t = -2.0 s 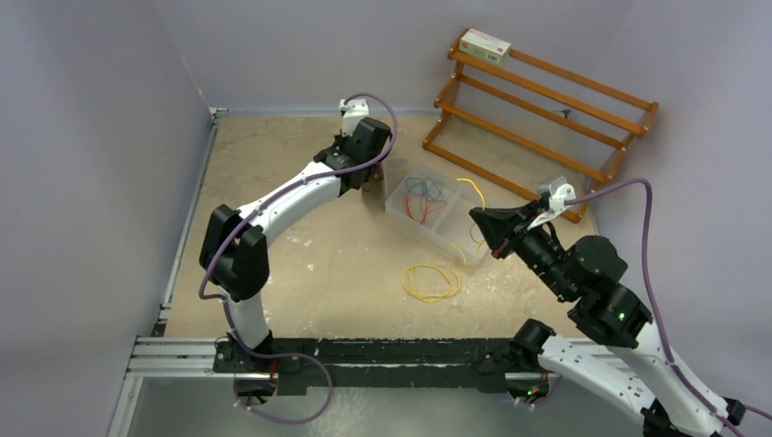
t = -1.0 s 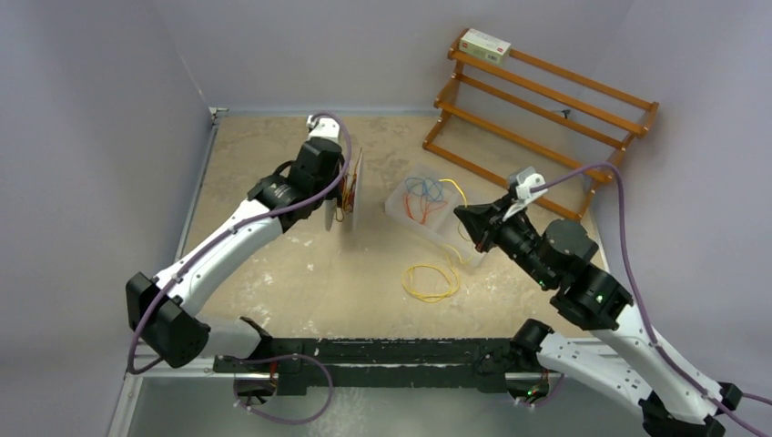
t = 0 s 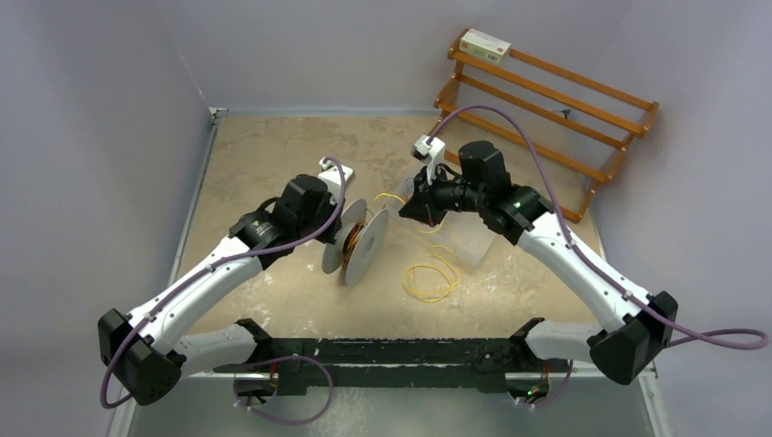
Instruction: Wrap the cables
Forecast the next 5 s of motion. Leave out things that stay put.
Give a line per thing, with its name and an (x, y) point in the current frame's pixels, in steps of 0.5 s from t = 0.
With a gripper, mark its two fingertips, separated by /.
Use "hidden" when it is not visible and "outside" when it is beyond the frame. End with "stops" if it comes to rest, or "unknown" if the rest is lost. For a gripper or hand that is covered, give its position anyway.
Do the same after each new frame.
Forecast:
grey cable spool: (355, 241) (359, 239) (361, 238) (362, 238) (363, 238) (365, 238) (366, 239) stops
robot's left gripper: (339, 224)/(341, 225) (347, 222)/(349, 223) (350, 222)/(352, 223) (351, 222)/(355, 225) (351, 221)/(358, 226) (352, 221)/(359, 226) (354, 222)/(361, 227) (355, 222)/(363, 227) (354, 221)/(363, 228) stops
robot's right gripper: (400, 210)/(400, 210) (385, 218)/(385, 218) (382, 223)/(382, 223) (381, 222)/(381, 222) (382, 222)/(382, 222) (383, 218)/(383, 218) (381, 220)/(381, 220) (379, 220)/(379, 220) (378, 227)/(378, 227) stops

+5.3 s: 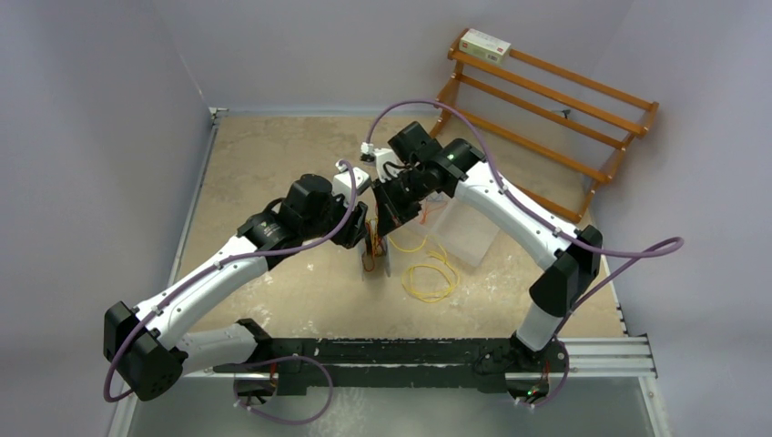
grey cable spool: (375, 239) (371, 239) (368, 239) (370, 240) (368, 245) (375, 254) (374, 256) (370, 258) (366, 262) (360, 264) (359, 265)
robot's left gripper: (356, 223)/(368, 232) (356, 223)/(368, 232) (356, 223)/(368, 233) (358, 225)/(367, 232) (361, 228)/(365, 231) (363, 230)/(364, 232) (362, 232)/(363, 233) (363, 232)/(366, 236) (364, 228)/(371, 240) (368, 232)/(369, 236) (368, 234)/(369, 235)

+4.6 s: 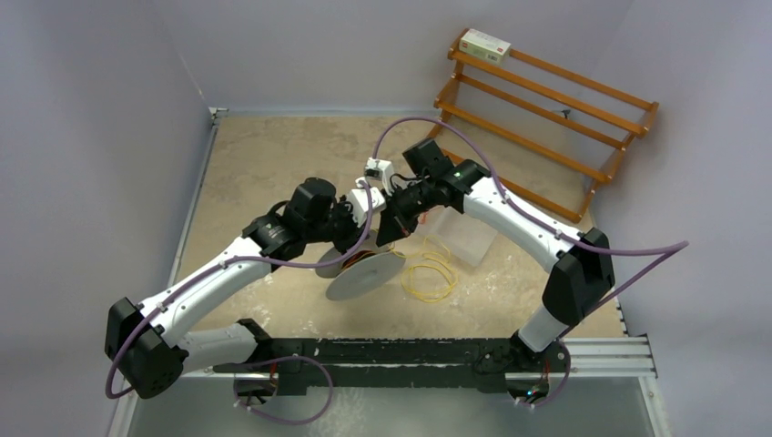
robot's left gripper: (368, 233)/(369, 235) (368, 234)/(368, 235) (363, 233)/(364, 234) (359, 231)/(360, 232) (359, 231)/(360, 233) (358, 233)/(359, 235) (357, 234)/(358, 235) stops
robot's right gripper: (377, 243)/(377, 243) (377, 243)/(377, 243) (392, 230)/(400, 221) (420, 227)/(441, 213) (428, 249)/(450, 244) (420, 249)/(437, 246) (421, 256)/(437, 254) (417, 252)/(434, 248) (415, 254)/(427, 250) (411, 248)/(422, 245) (417, 250)/(417, 250)

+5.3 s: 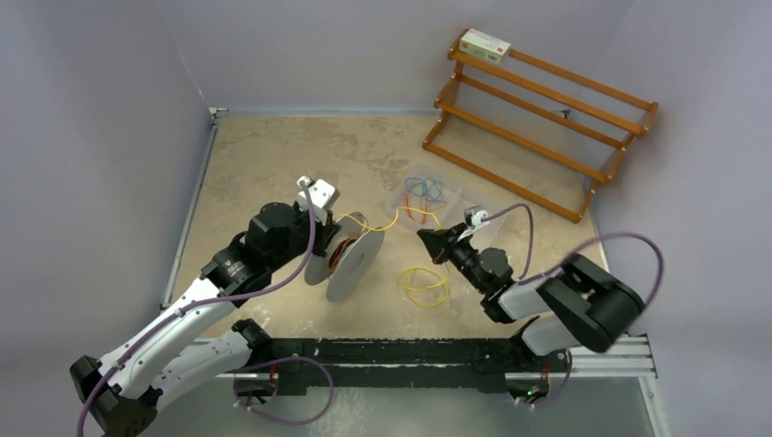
grey cable spool: (344, 256) (332, 254) (332, 254) (341, 241) (334, 208) (309, 191) (302, 203) (309, 224) (323, 244) (332, 252) (334, 256)
yellow cable: (414, 258) (423, 248) (423, 246) (419, 247) (394, 252) (367, 263) (356, 276) (354, 284) (360, 281) (365, 265) (362, 242)
robot's left gripper: (339, 224)/(340, 225) (325, 220)/(326, 221) (316, 221)/(318, 223) (320, 209)/(322, 210) (301, 180)/(303, 180) (269, 176)/(270, 175) (268, 181)/(270, 181) (279, 190)/(281, 190) (309, 208)/(311, 208) (327, 214)/(328, 215) (329, 220)/(331, 220)
robot's right gripper: (419, 229)/(419, 229) (450, 201)/(450, 201) (451, 213)/(451, 213) (438, 225)/(438, 225) (401, 248)/(401, 248) (364, 272)/(364, 272) (341, 285)/(341, 285) (338, 264)/(338, 264) (353, 247)/(353, 247) (367, 222)/(368, 220) (380, 195)/(384, 192)

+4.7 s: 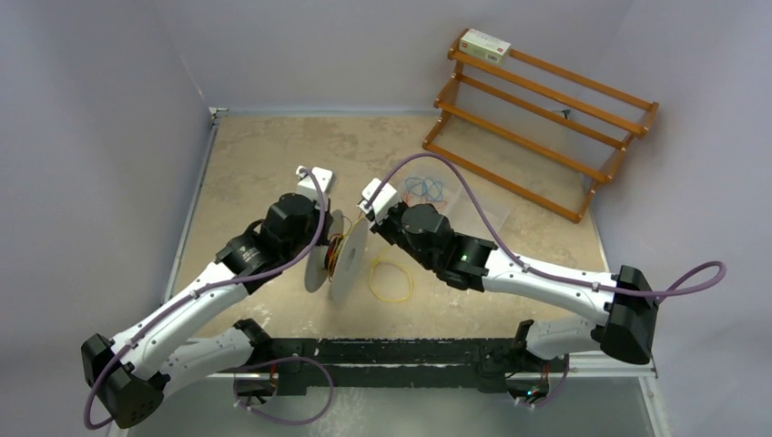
grey cable spool: (337, 255) (336, 255) (340, 253) (344, 250) (344, 232) (324, 192) (307, 174) (307, 188) (318, 213) (328, 238) (343, 242)
yellow cable: (367, 257) (364, 241) (368, 242) (372, 244) (374, 242) (361, 229) (342, 231) (332, 246) (338, 256) (346, 248) (357, 240)
robot's left gripper: (329, 217)/(331, 217) (331, 222)/(333, 223) (333, 223)/(335, 224) (329, 212)/(331, 213) (316, 191)/(318, 192) (277, 158)/(278, 158) (263, 150)/(265, 149) (272, 161)/(274, 160) (291, 182)/(294, 182) (320, 199)/(322, 200) (337, 210)/(339, 211)
robot's right gripper: (374, 207)/(377, 204) (387, 190)/(391, 187) (398, 201)/(402, 198) (403, 217)/(407, 214) (399, 230)/(402, 228) (394, 248)/(394, 248) (370, 282)/(370, 282) (345, 288)/(345, 288) (350, 255)/(350, 255) (359, 209)/(359, 209) (375, 190)/(375, 190)

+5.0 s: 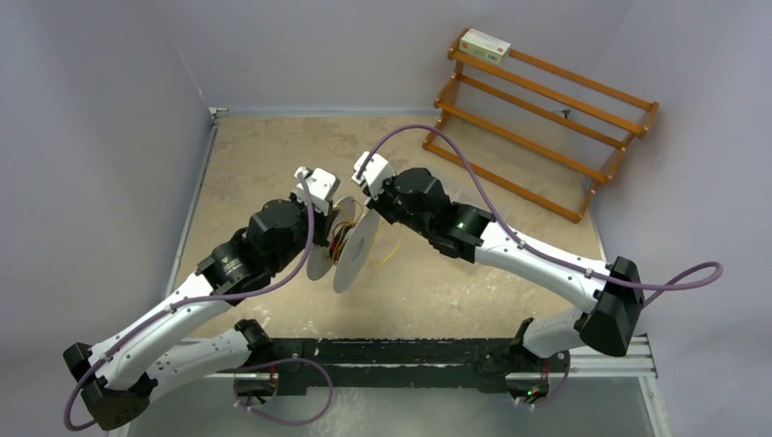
grey cable spool: (343, 243) (345, 244) (346, 254) (348, 244) (348, 220) (341, 206) (334, 201) (328, 201) (330, 231) (337, 242) (345, 246)
yellow cable: (356, 240) (363, 240) (361, 245) (358, 240) (354, 220) (347, 209) (338, 208) (331, 210) (333, 232) (340, 240) (346, 241)
robot's left gripper: (336, 209)/(338, 210) (334, 221)/(336, 222) (334, 227)/(336, 229) (329, 216)/(330, 217) (315, 194)/(317, 195) (300, 172)/(302, 172) (297, 164)/(299, 163) (304, 178)/(306, 178) (315, 196)/(317, 196) (339, 212)/(340, 213) (343, 221)/(345, 222)
robot's right gripper: (374, 190)/(374, 190) (386, 207)/(388, 204) (400, 224)/(404, 220) (407, 238)/(411, 235) (406, 247)/(407, 246) (398, 265)/(398, 265) (374, 286)/(374, 286) (345, 276)/(345, 276) (353, 245)/(353, 245) (373, 211)/(373, 211) (384, 213)/(384, 213)

